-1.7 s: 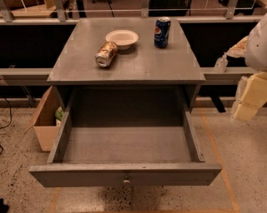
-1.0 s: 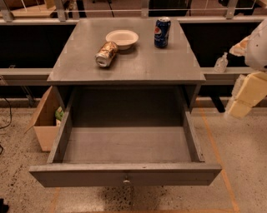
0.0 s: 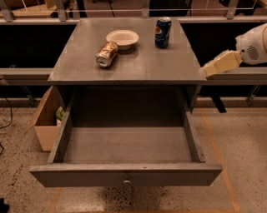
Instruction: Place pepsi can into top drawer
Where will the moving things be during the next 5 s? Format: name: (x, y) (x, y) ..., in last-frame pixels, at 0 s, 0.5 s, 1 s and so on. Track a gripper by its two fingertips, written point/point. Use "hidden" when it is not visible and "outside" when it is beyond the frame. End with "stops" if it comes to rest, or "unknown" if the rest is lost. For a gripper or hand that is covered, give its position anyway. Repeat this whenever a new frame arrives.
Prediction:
blue Pepsi can: (162, 32) (162, 32) (162, 32) (162, 32) (162, 32) (162, 32) (162, 32) (162, 32) (162, 32) (163, 32) (167, 30)
robot gripper with yellow fingers: (202, 74)/(202, 69) (193, 54)/(195, 50) (184, 35)/(188, 31) (182, 34)/(186, 30) (174, 34)/(179, 29) (160, 36)/(168, 28) (152, 38)/(166, 27) (148, 37)/(167, 24) (144, 36)/(168, 22) (150, 32)/(166, 24) (157, 30)/(170, 24)

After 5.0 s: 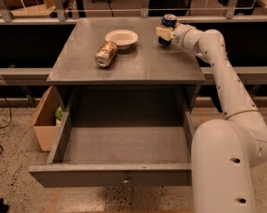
blue Pepsi can: (167, 30) (172, 28) (173, 29) (172, 32) (173, 37) (171, 47) (164, 61) (158, 73) (147, 87) (134, 101) (123, 112)
robot gripper with yellow fingers: (157, 30)/(170, 24) (161, 29)/(173, 22) (161, 31)/(173, 23) (160, 35)/(172, 25) (160, 40)/(171, 30) (157, 50)/(169, 40) (151, 65)/(163, 53) (145, 78)/(156, 65) (134, 93)/(144, 79) (121, 108)/(131, 93) (111, 119)/(119, 104)

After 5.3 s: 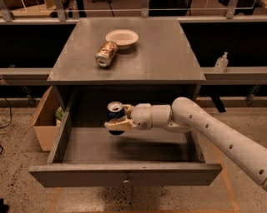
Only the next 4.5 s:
blue Pepsi can: (116, 118) (107, 121) (104, 124) (104, 127) (104, 131) (106, 132) (107, 133) stops
robot gripper with yellow fingers: (105, 125)/(113, 109) (96, 127)/(104, 112) (93, 130)/(101, 115) (93, 134)/(100, 118) (93, 137)/(99, 121) (96, 144)/(104, 116) (98, 151)/(109, 111) (107, 146)/(119, 109) (119, 135)/(127, 109) (136, 124)/(142, 103)

